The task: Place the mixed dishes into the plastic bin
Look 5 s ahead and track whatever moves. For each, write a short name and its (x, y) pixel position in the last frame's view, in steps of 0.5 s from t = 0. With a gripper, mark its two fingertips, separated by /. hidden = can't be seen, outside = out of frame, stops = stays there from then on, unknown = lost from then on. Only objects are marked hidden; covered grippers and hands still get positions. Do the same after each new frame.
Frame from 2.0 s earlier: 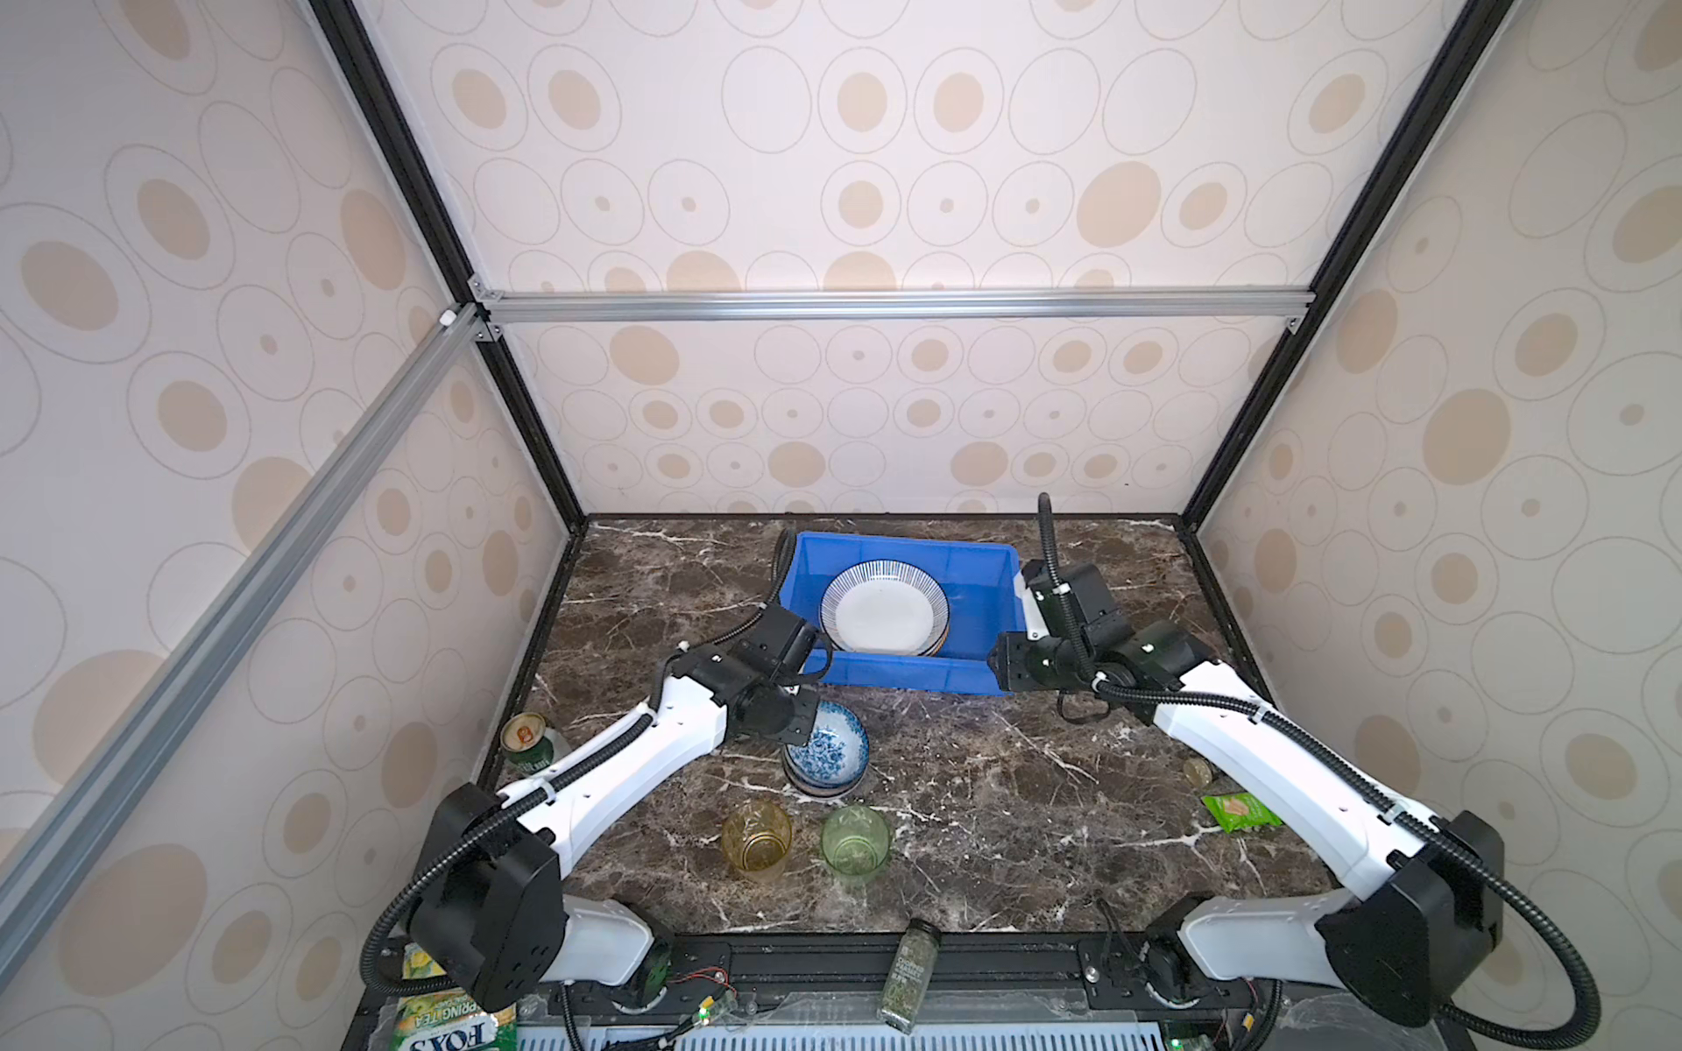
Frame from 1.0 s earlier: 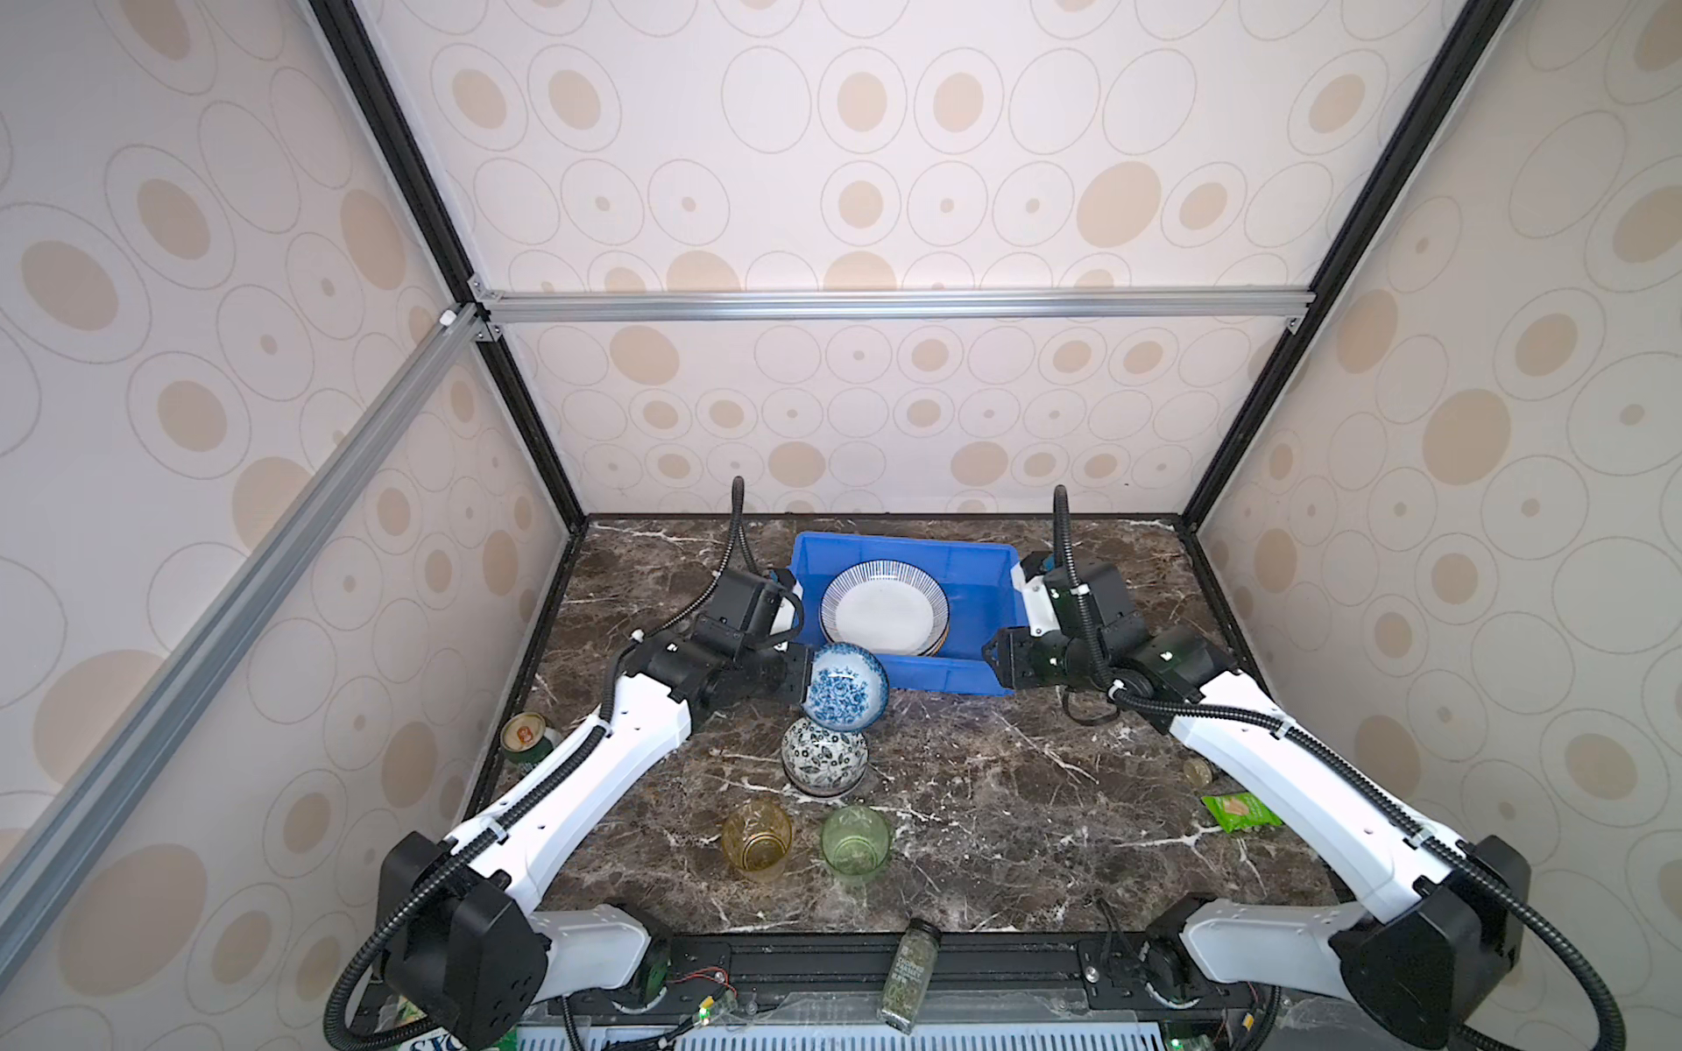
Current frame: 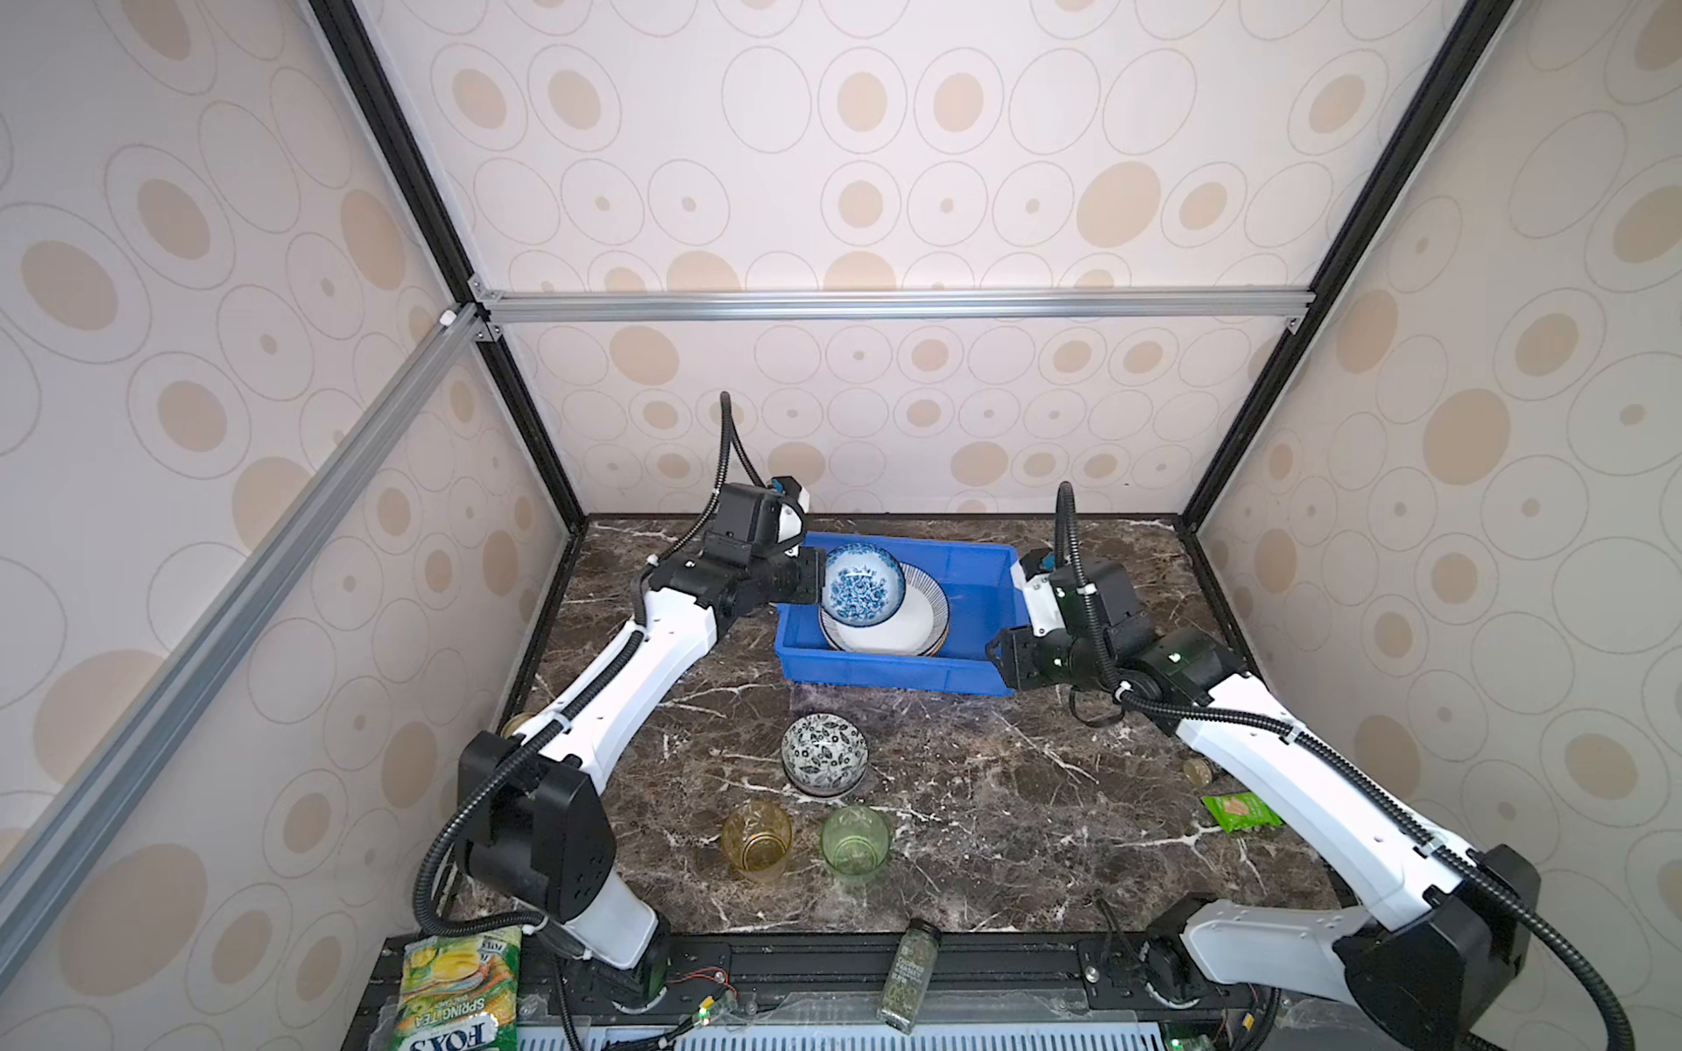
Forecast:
robot's left gripper: (822, 570)/(822, 570) (839, 551)/(839, 551) (852, 555)/(852, 555) (855, 558)/(855, 558) (857, 565)/(857, 565) (857, 568)/(857, 568) (857, 575)/(857, 575) (856, 578)/(856, 578) (852, 581)/(855, 580) (848, 599)/(853, 598) (847, 584)/(854, 583)

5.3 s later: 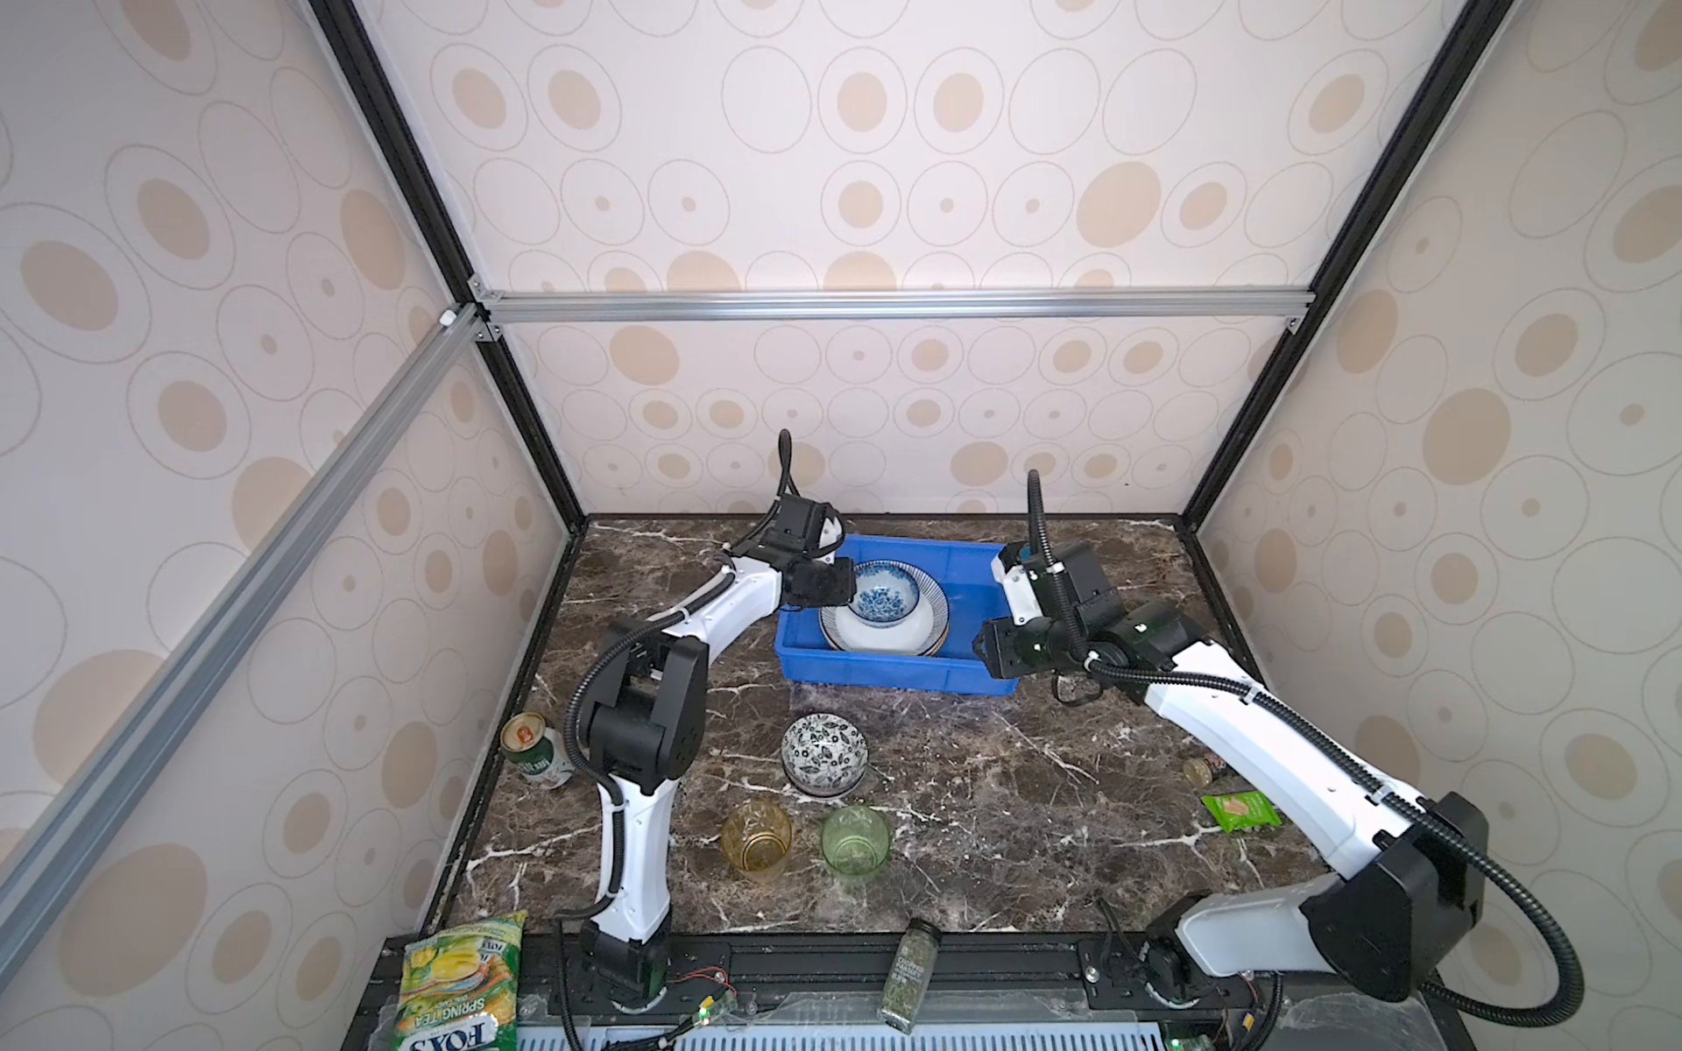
robot's left gripper: (847, 587)/(855, 586) (826, 577)/(839, 576) (786, 633)/(801, 633) (773, 676)/(790, 677) (782, 707)/(799, 708) (784, 728)/(803, 731) (782, 739)/(801, 742) (790, 747)/(802, 748) stops
robot's right gripper: (975, 646)/(1005, 640) (973, 649)/(1002, 644) (961, 653)/(989, 648) (947, 658)/(975, 653) stops

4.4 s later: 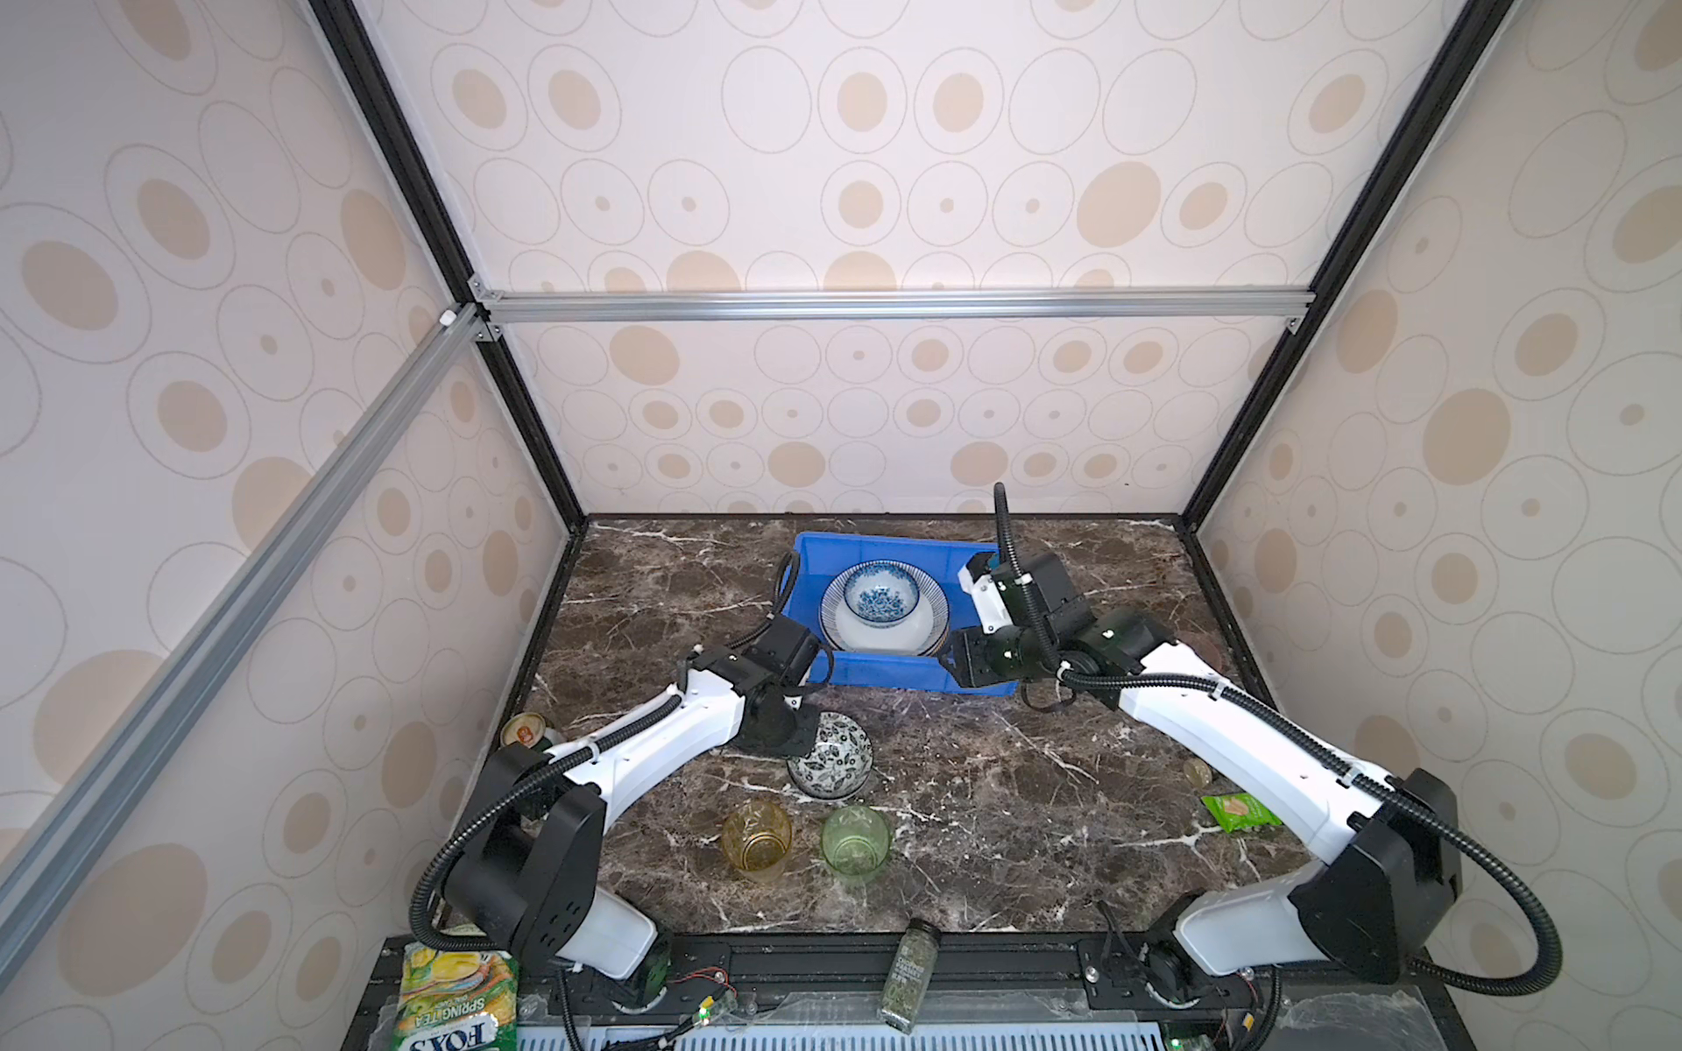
black and white patterned bowl: (831, 754) (831, 752) (832, 736) (836, 702) (837, 649) (836, 594) (851, 576) (867, 565) (877, 570) (882, 581) (883, 589)
robot's left gripper: (797, 745)/(798, 745) (799, 743)/(801, 743) (798, 734)/(800, 734) (802, 694)/(804, 694) (807, 623)/(808, 623) (797, 589)/(798, 589) (813, 562)/(814, 562) (830, 553)/(831, 553) (846, 557)/(847, 557) (847, 574)/(848, 574) (851, 581)/(852, 581)
robot's right gripper: (941, 657)/(969, 651) (941, 657)/(970, 652) (942, 656)/(971, 650) (946, 655)/(975, 649) (947, 646)/(975, 640) (935, 624)/(964, 618) (938, 620)/(968, 614) (947, 621)/(977, 614) (958, 623)/(990, 616) stops

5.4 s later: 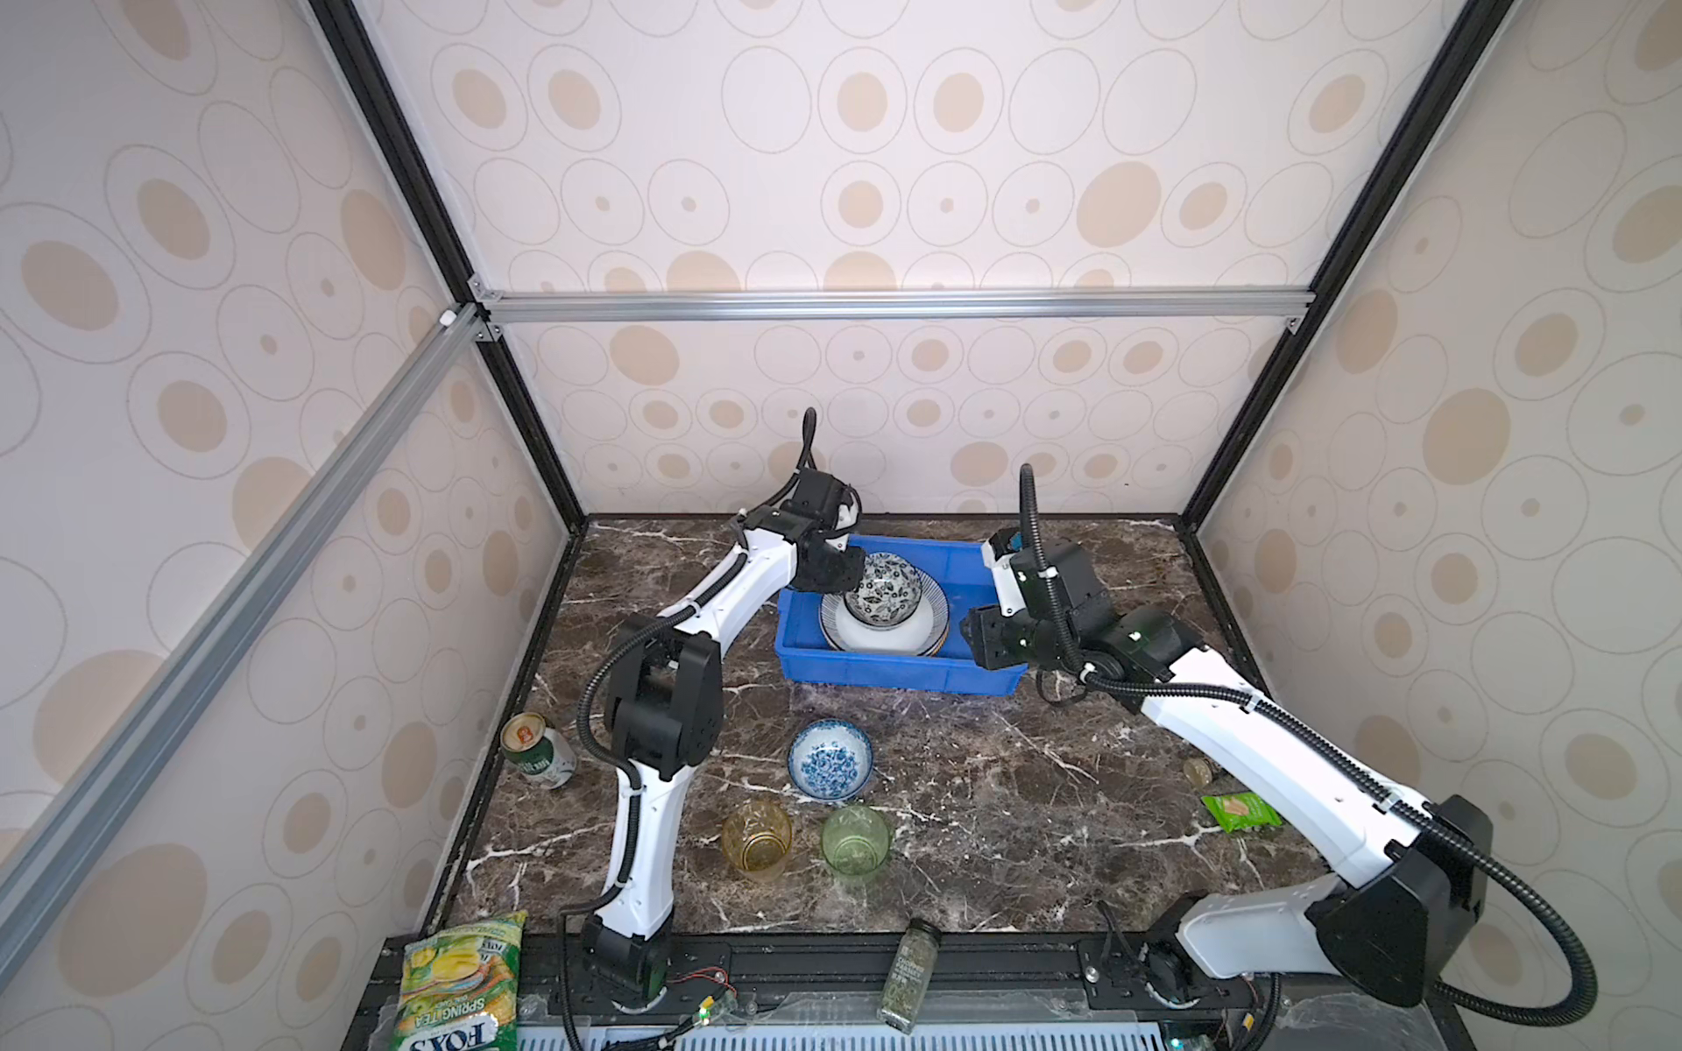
robot's left gripper: (852, 580)/(853, 580) (850, 587)/(851, 587) (850, 588)/(851, 588) (849, 588)/(851, 588) (849, 589)/(853, 589) (848, 588)/(854, 588) (848, 582)/(849, 582) (846, 587)/(848, 587) (843, 588)/(850, 588) (827, 547)/(841, 547) (791, 593)/(808, 594)
robot's right gripper: (963, 626)/(995, 620) (964, 629)/(996, 622) (966, 633)/(998, 626) (967, 632)/(999, 625) (970, 634)/(1002, 627) (971, 637)/(1003, 630) (971, 638)/(1002, 631) (971, 638)/(1002, 631) (968, 639)/(1000, 632) (948, 654)/(978, 648) (912, 689)/(939, 683)

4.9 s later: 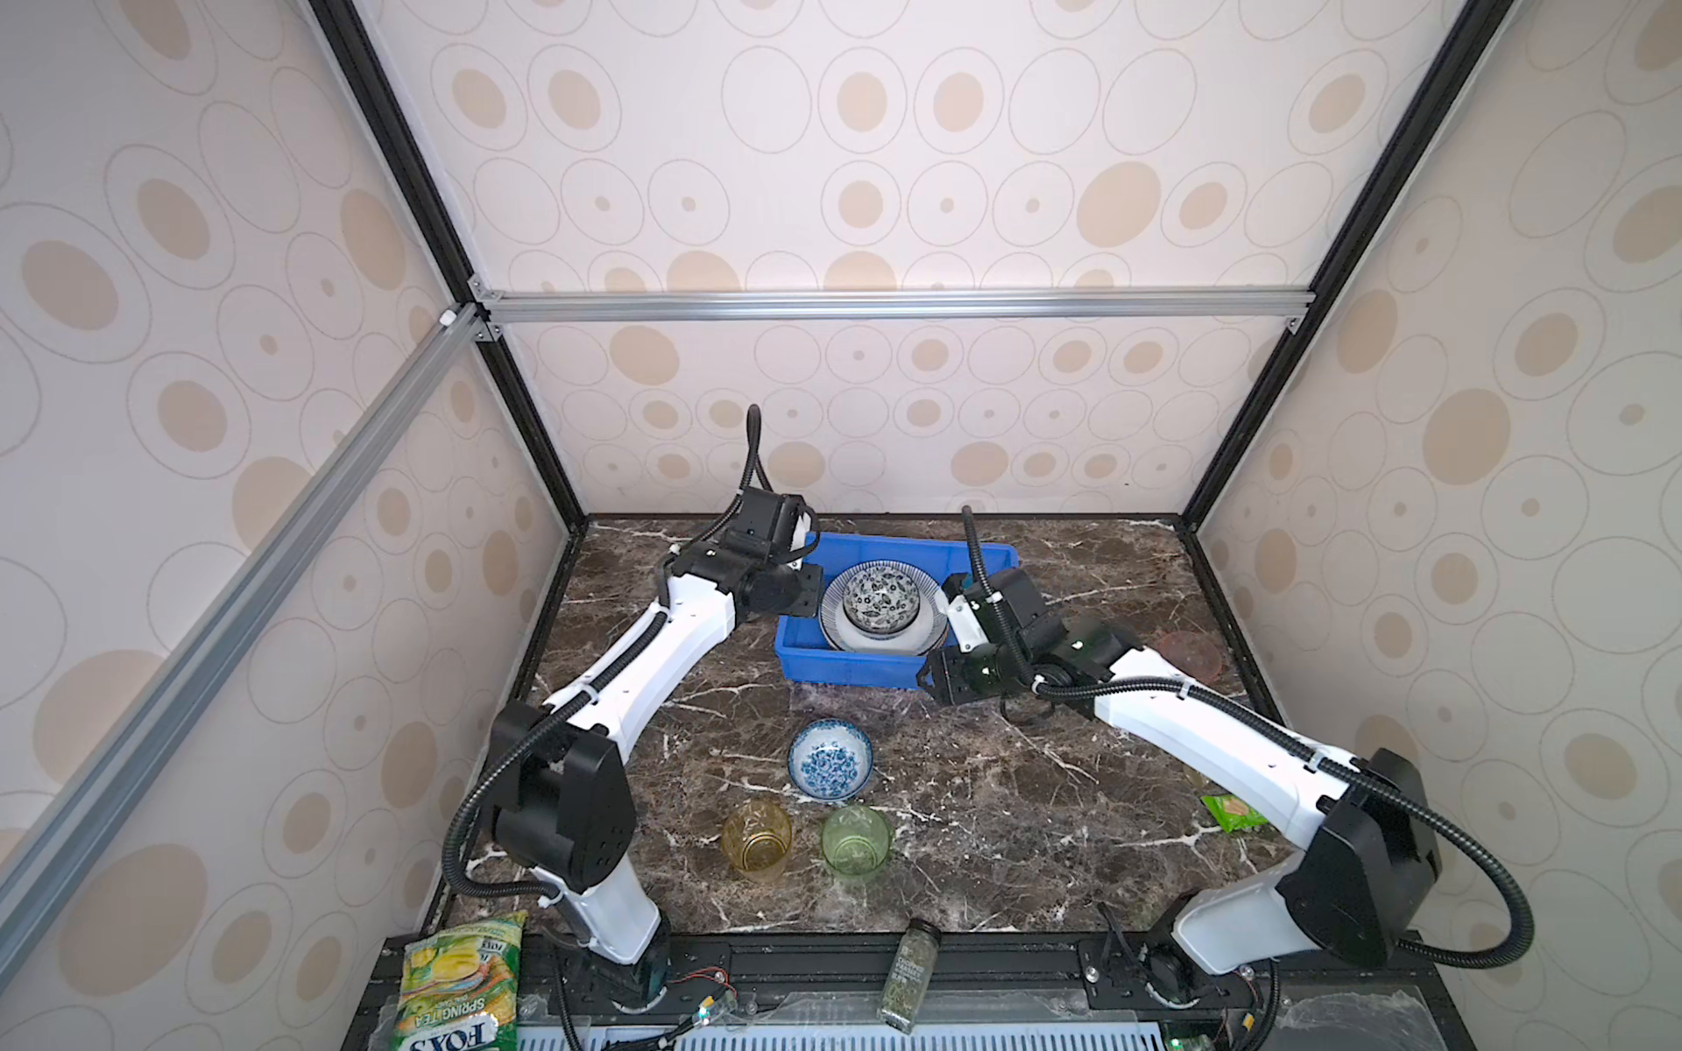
blue floral bowl: (831, 762) (831, 762) (831, 762) (831, 762) (831, 762) (832, 760) (834, 752) (835, 739) (839, 701) (867, 642) (895, 604)
robot's left gripper: (798, 590)/(814, 590) (776, 587)/(793, 587) (757, 597)/(775, 595) (752, 605)/(770, 603) stops
robot's right gripper: (920, 679)/(948, 673) (882, 729)/(909, 721) (863, 750)/(888, 743) (855, 751)/(876, 745) (856, 747)/(872, 743) (863, 746)/(868, 745) (868, 741)/(870, 741) (870, 723)/(872, 722) (869, 689)/(871, 688) (906, 625)/(907, 625) (935, 595)/(936, 595)

